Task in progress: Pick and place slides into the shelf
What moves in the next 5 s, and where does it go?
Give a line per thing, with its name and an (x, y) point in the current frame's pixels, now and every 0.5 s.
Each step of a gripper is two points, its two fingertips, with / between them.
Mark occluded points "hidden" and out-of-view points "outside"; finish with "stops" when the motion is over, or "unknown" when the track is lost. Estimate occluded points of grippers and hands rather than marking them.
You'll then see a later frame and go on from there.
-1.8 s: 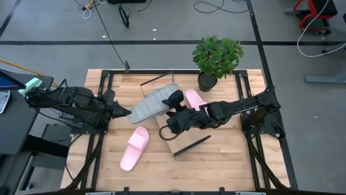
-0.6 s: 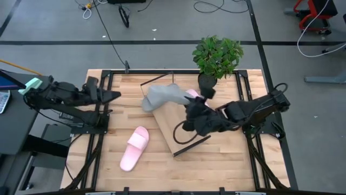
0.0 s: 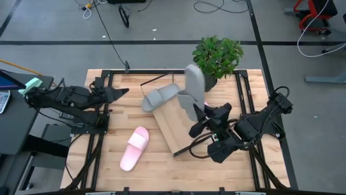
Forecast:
gray slide sandal: (193, 94) (192, 100) (180, 100) (164, 98) (161, 95) (161, 93) (158, 95) (159, 95) (159, 95) (159, 94) (156, 94)
robot's left gripper: (128, 90)/(130, 90) (133, 97)/(135, 101) (134, 111)/(135, 118) (135, 111)/(135, 119) (139, 113)/(138, 122) (139, 106)/(140, 114) (137, 102)/(138, 109) (139, 106)/(140, 113) (141, 107)/(142, 113) (144, 111)/(144, 114) (143, 111)/(144, 113)
robot's right gripper: (194, 103)/(198, 100) (190, 106)/(192, 107) (180, 102)/(181, 104) (162, 102)/(162, 104) (159, 98)/(159, 100) (159, 98)/(159, 100) (158, 99)/(158, 101) (158, 99)/(159, 100) (158, 98)/(159, 100) (158, 98)/(159, 100) (154, 99)/(155, 102)

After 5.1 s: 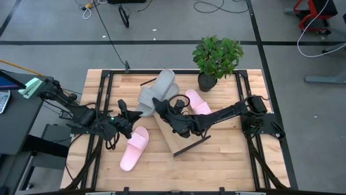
gray slide sandal: (156, 94) (155, 97) (158, 111) (163, 115) (166, 115) (166, 113) (169, 115) (166, 114) (167, 111) stops
robot's left gripper: (143, 111)/(143, 113) (139, 108)/(139, 110) (141, 121)/(141, 122) (150, 125)/(150, 126) (155, 125)/(155, 126) (154, 123)/(154, 125) (156, 127)/(156, 128) (152, 126)/(151, 126) (153, 122)/(152, 123) (153, 120)/(152, 122) (148, 116)/(146, 121)
robot's right gripper: (153, 100)/(154, 103) (160, 103)/(166, 105) (175, 101)/(183, 102) (175, 102)/(182, 103) (174, 106)/(182, 106) (175, 110)/(182, 109) stops

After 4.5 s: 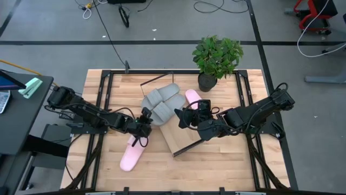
robot's left gripper: (153, 120)/(152, 122) (148, 116)/(146, 121) (142, 111)/(141, 118) (151, 117)/(150, 124) (151, 118)/(150, 124) (151, 116)/(151, 121) (152, 111)/(152, 115) (153, 102)/(154, 107) (156, 96)/(157, 101) (156, 89)/(157, 92) (155, 84)/(157, 86)
robot's right gripper: (175, 110)/(183, 109) (175, 111)/(183, 109) (185, 116)/(193, 115) (204, 119)/(213, 119) (204, 122)/(214, 120) (223, 108)/(231, 106) (221, 109)/(223, 107) (216, 113)/(219, 113) (213, 109)/(218, 112) (208, 108)/(212, 112) (208, 110)/(212, 115)

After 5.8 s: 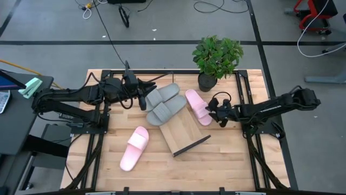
pink slide sandal: (199, 107) (200, 107) (202, 108) (218, 109) (224, 110) (221, 114) (206, 116) (201, 109) (192, 118) (191, 123) (188, 124)
robot's right gripper: (205, 108)/(208, 114) (207, 106)/(209, 111) (211, 110)/(211, 110) (225, 107)/(225, 107) (229, 102)/(229, 102) (227, 110)/(228, 110) (213, 111)/(213, 111) (207, 104)/(207, 104) (200, 112)/(200, 112) (198, 119)/(198, 119) (193, 122)/(193, 122)

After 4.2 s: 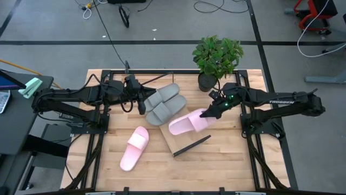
pink slide sandal: (192, 122) (190, 123) (187, 124) (184, 125) (182, 127) (181, 127) (180, 126) (180, 125) stops
robot's right gripper: (200, 116)/(200, 116) (195, 121)/(195, 120) (191, 122)/(191, 122) (189, 118)/(189, 118) (187, 119)/(187, 119) (186, 117)/(186, 117) (185, 116)/(185, 116) (184, 113)/(184, 113) stops

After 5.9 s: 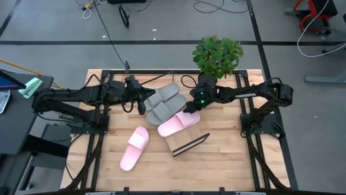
robot's left gripper: (155, 91)/(155, 92) (155, 91)/(155, 92) (153, 93)/(153, 95) (145, 103)/(146, 104) (142, 125)/(142, 125) (135, 145)/(136, 145) (126, 141)/(127, 145) (132, 139)/(131, 147) (134, 138)/(133, 146) (132, 141)/(132, 142) (138, 136)/(138, 136)
robot's right gripper: (183, 112)/(186, 111) (184, 111)/(187, 109) (192, 112)/(195, 110) (205, 114)/(209, 111) (207, 114)/(210, 110) (208, 123)/(210, 118) (203, 123)/(205, 119) (201, 121)/(203, 119) (201, 121)/(203, 118) (201, 122)/(203, 120) (200, 123)/(202, 122)

